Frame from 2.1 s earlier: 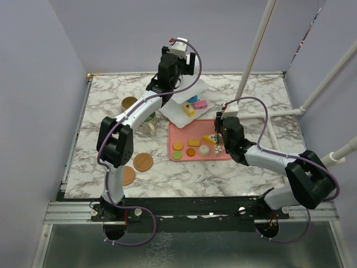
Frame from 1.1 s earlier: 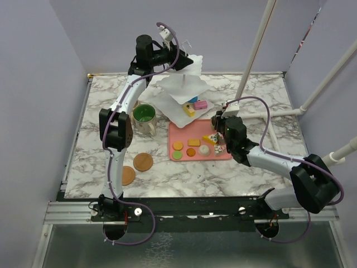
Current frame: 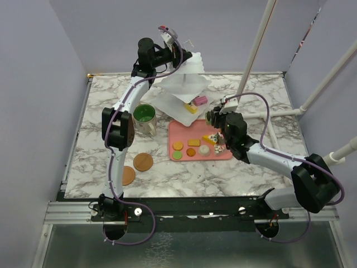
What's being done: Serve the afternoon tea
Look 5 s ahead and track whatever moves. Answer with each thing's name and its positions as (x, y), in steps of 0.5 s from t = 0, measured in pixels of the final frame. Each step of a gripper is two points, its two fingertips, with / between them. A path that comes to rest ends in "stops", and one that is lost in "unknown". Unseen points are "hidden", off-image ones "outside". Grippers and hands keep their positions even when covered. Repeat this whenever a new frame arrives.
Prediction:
white three-tier cake stand: (183, 89) (179, 87) (177, 85) (176, 85) (176, 85) (177, 85) (178, 85) (180, 86) (183, 88) stops
green roll cake: (209, 117) (205, 113) (199, 109) (192, 106) (190, 105) (190, 106) (190, 107) (193, 106) (197, 104) stops
brown-pink layered cake slice: (221, 139) hidden hidden hidden hidden hidden hidden (221, 139) (222, 140) (220, 135) (206, 117)
yellow rectangular cake: (191, 108) (189, 102) (188, 99) (188, 99) (188, 99) (188, 99) (188, 99) (190, 99) stops
bright pink cake: (200, 100) (198, 92) (196, 88) (196, 88) (196, 88) (196, 88) (196, 88) hidden hidden hidden hidden
black-tipped metal tongs: (216, 109) (212, 106) (207, 102) (201, 99) (199, 98) (201, 100) (211, 104) (221, 112) (225, 120) (224, 118) (214, 106)
robot's left gripper: (191, 53)/(191, 53) (186, 48)/(186, 49) (180, 52)/(180, 52) (178, 52)/(180, 53) (176, 52)/(180, 54) (176, 52)/(184, 57) (179, 53)/(183, 55) (183, 53)/(184, 53) (183, 54)/(183, 54) (176, 53)/(184, 57) (170, 50)/(180, 54)
robot's right gripper: (213, 110)/(219, 109) (209, 105)/(215, 104) (202, 101)/(207, 100) (195, 102)/(200, 101) (193, 100)/(198, 99) (192, 101)/(201, 99) (205, 104)/(216, 103) (218, 114)/(229, 113) (222, 121)/(232, 121) (224, 121)/(230, 120) (207, 104)/(213, 103)

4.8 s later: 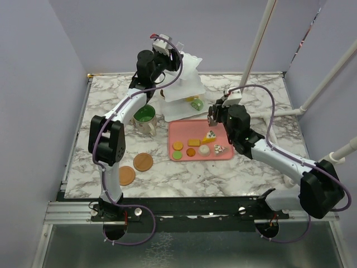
green roll cake: (197, 104) (197, 104) hidden hidden hidden hidden (197, 104) (197, 104) (197, 102) (197, 99) (196, 97)
brown-pink layered cake slice: (212, 119) (195, 114) (189, 109) (187, 107) (187, 107) (188, 106) (188, 106) (188, 106) (188, 105) stops
black-tipped metal tongs: (220, 107) (203, 103) (197, 100) (196, 100) (197, 100) (199, 100) (208, 106) (217, 115) (220, 121) (218, 125) (215, 126)
robot's left gripper: (172, 50)/(182, 54) (169, 51)/(179, 55) (166, 52)/(176, 56) (166, 54)/(176, 58) (166, 55)/(176, 59) (167, 55)/(176, 59) (168, 55)/(178, 59) (173, 55)/(182, 60) (180, 51)/(182, 52) (183, 50)/(183, 50) (179, 51)/(180, 51)
robot's right gripper: (215, 105)/(221, 104) (196, 101)/(201, 99) (190, 99)/(195, 97) (188, 99)/(192, 98) (187, 101)/(195, 98) (188, 101)/(197, 99) (199, 108)/(208, 105) (210, 116)/(220, 113) (212, 122)/(222, 120) (212, 128)/(222, 126) (209, 130)/(219, 129)

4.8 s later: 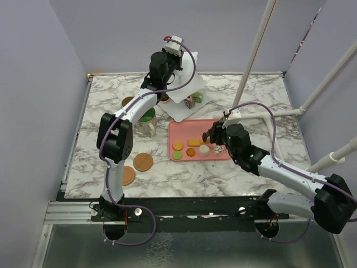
yellow cake wedge: (209, 138) (209, 138) (210, 138) (210, 139) (209, 139) (207, 134) (207, 130) (191, 114) (182, 110) (182, 107) (180, 107)
black-tipped metal tongs: (216, 127) (213, 124) (212, 120) (214, 121) (212, 125) (213, 128) (215, 127) (203, 111) (194, 104) (193, 100) (192, 102)
robot's left gripper: (181, 51)/(182, 51) (176, 50)/(178, 51) (174, 50)/(176, 51) (174, 51)/(176, 51) (175, 51)/(176, 51) (175, 51)/(177, 52) (174, 51)/(175, 51) (173, 52)/(175, 53) (172, 51)/(175, 52) (171, 50)/(178, 53) (170, 49)/(178, 53)
robot's right gripper: (210, 130)/(220, 128) (208, 128)/(218, 128) (208, 122)/(218, 121) (211, 123)/(221, 122) (208, 124)/(219, 123) (205, 130)/(217, 128) (208, 127)/(215, 126) (194, 103)/(201, 102) (186, 106)/(192, 104) (184, 98)/(190, 96) (182, 104)/(189, 101)

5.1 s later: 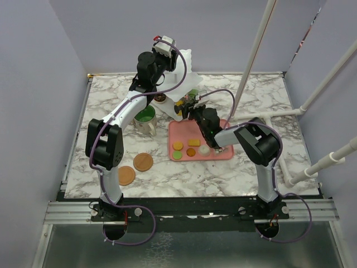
black-tipped metal tongs: (191, 103) (199, 104) (214, 113) (221, 116) (225, 120) (228, 127) (230, 134) (229, 135) (230, 136) (231, 138) (227, 139)
robot's left gripper: (170, 49)/(178, 53) (166, 49)/(175, 53) (170, 47)/(180, 53) (175, 46)/(177, 48) (176, 46)/(177, 46) (174, 46)/(174, 46) (169, 45)/(172, 45) (164, 42)/(176, 43) stops
robot's right gripper: (181, 105)/(191, 101) (189, 104)/(199, 101) (204, 113)/(215, 110) (212, 117)/(223, 115) (218, 119)/(230, 118) (224, 130)/(235, 129) (225, 136)/(235, 136) (223, 135)/(234, 135) (224, 136)/(231, 135) (224, 142)/(228, 141) (220, 141)/(224, 141)

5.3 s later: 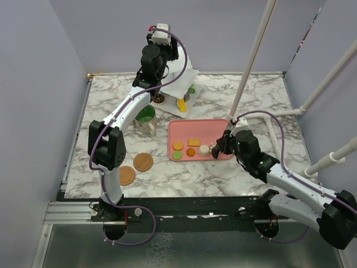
white decorated star cookie: (215, 147) (220, 148) (224, 147) (224, 147) (225, 148) (222, 142) (198, 126) (176, 113) (173, 109) (171, 106) (171, 104)
black-tipped metal tongs: (225, 140) (229, 137) (231, 136) (231, 134) (230, 134) (228, 129) (207, 115) (186, 106) (183, 103) stops
robot's left gripper: (163, 39)/(176, 41) (163, 38)/(176, 39) (163, 39)/(176, 40) (163, 39)/(176, 41) (162, 38)/(176, 40) (161, 38)/(174, 39) (156, 37)/(172, 39) (139, 41)/(161, 44) (131, 48)/(153, 52) (132, 48)/(154, 52) (134, 49)/(156, 52)
robot's right gripper: (219, 140)/(222, 139) (224, 138)/(229, 138) (225, 136)/(235, 135) (226, 133)/(238, 132) (224, 135)/(235, 134) (224, 134)/(231, 133) (198, 107)/(204, 105) (176, 106)/(181, 103) (170, 97)/(175, 95) (170, 101)/(175, 99) (169, 103)/(178, 99)

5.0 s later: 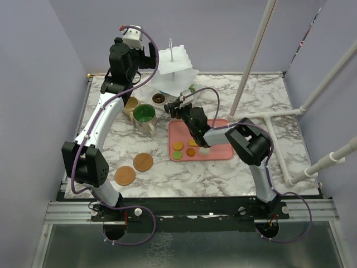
round white pastry: (204, 150) (204, 150) (204, 150) (204, 150) (204, 150) (204, 137) (195, 86) (187, 76) (185, 78) stops
black-tipped metal tongs: (181, 102) (184, 108) (192, 117) (202, 129) (210, 139) (211, 129) (206, 80) (199, 72) (197, 75) (201, 78) (204, 80)
robot's left gripper: (134, 49)/(156, 52) (135, 49)/(156, 52) (137, 52)/(158, 55) (122, 66)/(143, 70) (110, 77)/(131, 80) (106, 77)/(127, 79) (106, 75)/(127, 78) (105, 75)/(127, 78) (105, 75)/(127, 79) (104, 78)/(126, 82) (107, 79)/(129, 84)
robot's right gripper: (169, 103)/(178, 99) (173, 107)/(182, 102) (185, 115)/(194, 111) (204, 130)/(215, 127) (202, 142)/(212, 138) (205, 130)/(210, 128) (199, 71)/(205, 69) (190, 73)/(195, 71) (189, 74)/(194, 73) (187, 74)/(197, 71) (195, 85)/(206, 81)

